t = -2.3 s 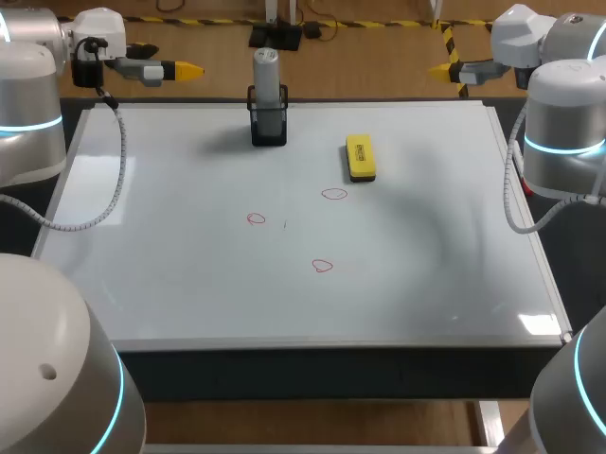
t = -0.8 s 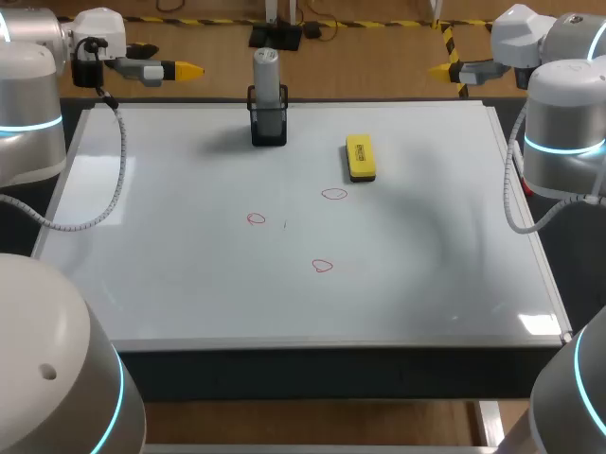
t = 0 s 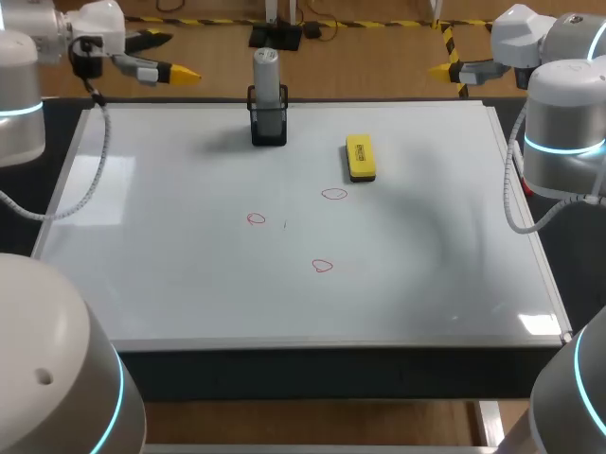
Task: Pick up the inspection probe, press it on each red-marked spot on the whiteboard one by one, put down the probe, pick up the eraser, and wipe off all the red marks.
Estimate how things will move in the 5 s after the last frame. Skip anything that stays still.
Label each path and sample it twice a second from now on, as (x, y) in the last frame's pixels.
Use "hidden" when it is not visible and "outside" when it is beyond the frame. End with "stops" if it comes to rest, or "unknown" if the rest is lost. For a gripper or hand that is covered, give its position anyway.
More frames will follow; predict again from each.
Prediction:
gray cylindrical inspection probe: (268, 94) (268, 94) (268, 94) (268, 94) (268, 94) (268, 94) (268, 94) (268, 94) (268, 94) (267, 88) (266, 69)
robot's left gripper: (183, 54) (192, 54) (214, 56) (232, 58) (249, 63) (260, 67) (272, 69) (277, 71) (277, 73) (276, 66) (276, 50)

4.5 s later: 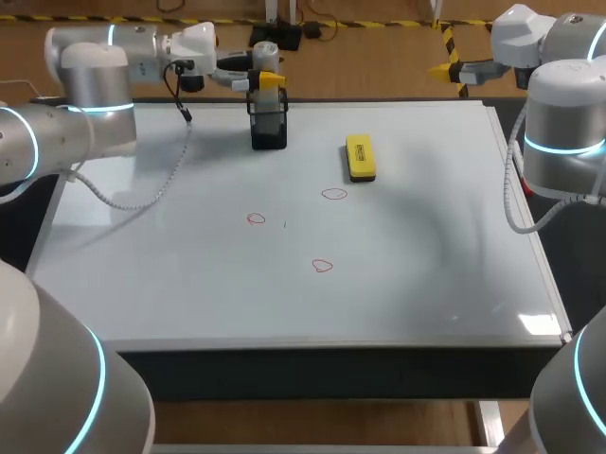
gray cylindrical inspection probe: (267, 88) (266, 69) (263, 51) (246, 42) (208, 52) (166, 70) (139, 83) (133, 86) stops
robot's left gripper: (276, 66) (276, 50) (273, 25) (256, 12) (215, 28) (169, 45) (144, 61) (138, 63) stops
robot's right gripper: (459, 51) (459, 51) (459, 51) (459, 51) (459, 51) (459, 51) (459, 51) (459, 51) (449, 58) (444, 56) (429, 67)

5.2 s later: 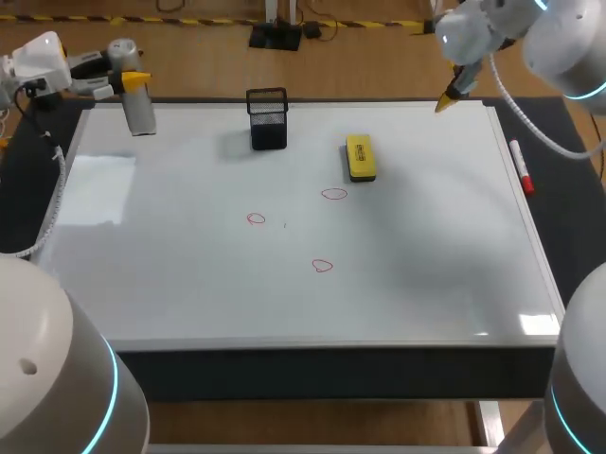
yellow whiteboard eraser: (361, 158) (361, 158) (361, 158) (361, 158) (361, 158) (361, 158) (361, 158) (362, 156) (365, 153) (375, 141) (411, 139)
robot's right gripper: (424, 74) (421, 79) (413, 88) (396, 118) (375, 140) (370, 149) (369, 156) (366, 156) (366, 154) (375, 137) (412, 133)

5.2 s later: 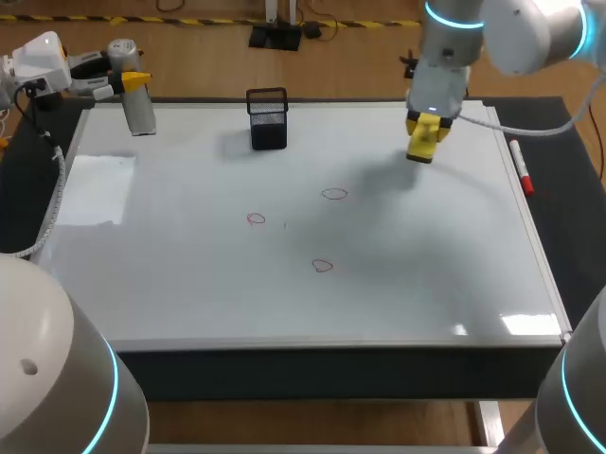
gray cylindrical inspection probe: (133, 87) (133, 87) (133, 87) (148, 91) (187, 105) (213, 127) (235, 149) (254, 168) (259, 173) (259, 178) (259, 181)
yellow whiteboard eraser: (425, 138) (441, 142) (448, 144) stops
robot's left gripper: (138, 63) (138, 63) (138, 63) (151, 67) (192, 84) (240, 112) (258, 130) (263, 146) (269, 151) (270, 158) (268, 162)
robot's right gripper: (426, 134) (448, 140) stops

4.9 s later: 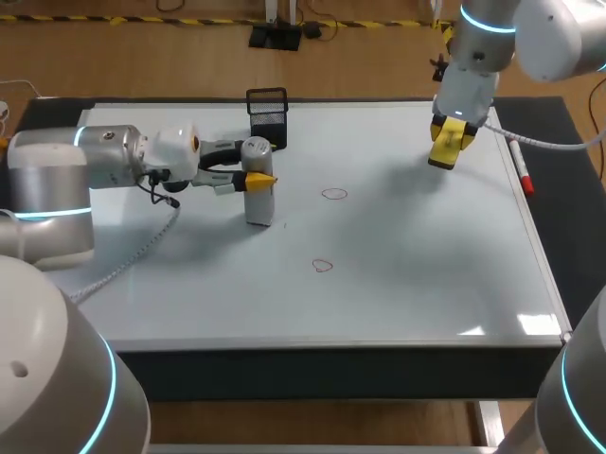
gray cylindrical inspection probe: (259, 181) (259, 181) (259, 181) (246, 167) (225, 145) (187, 124) (150, 116) (140, 115) stops
yellow whiteboard eraser: (448, 144) (448, 144) (448, 144) (448, 144) (448, 144) (448, 144) (448, 144) (447, 144) (445, 144) (404, 153) (355, 179)
robot's left gripper: (268, 162) (269, 163) (269, 163) (268, 159) (238, 127) (194, 100) (153, 89) (139, 91) stops
robot's right gripper: (451, 141) (451, 141) (451, 141) (451, 141) (451, 141) (451, 141) (451, 141) (451, 141) (447, 141) (407, 145) (354, 175)

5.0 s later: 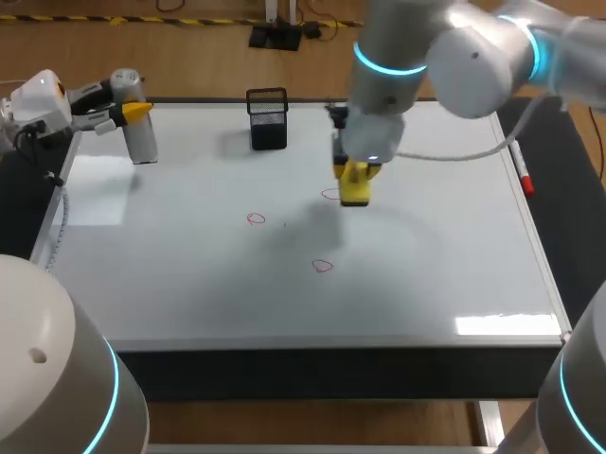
yellow whiteboard eraser: (355, 179) (314, 190) (273, 200) (239, 210) (237, 214) (238, 215) (246, 213) (268, 209) (283, 195) (309, 180) (354, 170)
robot's right gripper: (354, 175) (302, 186) (260, 192) (238, 205) (236, 209) (237, 212) (245, 209) (269, 205) (280, 201) (305, 174) (353, 159)

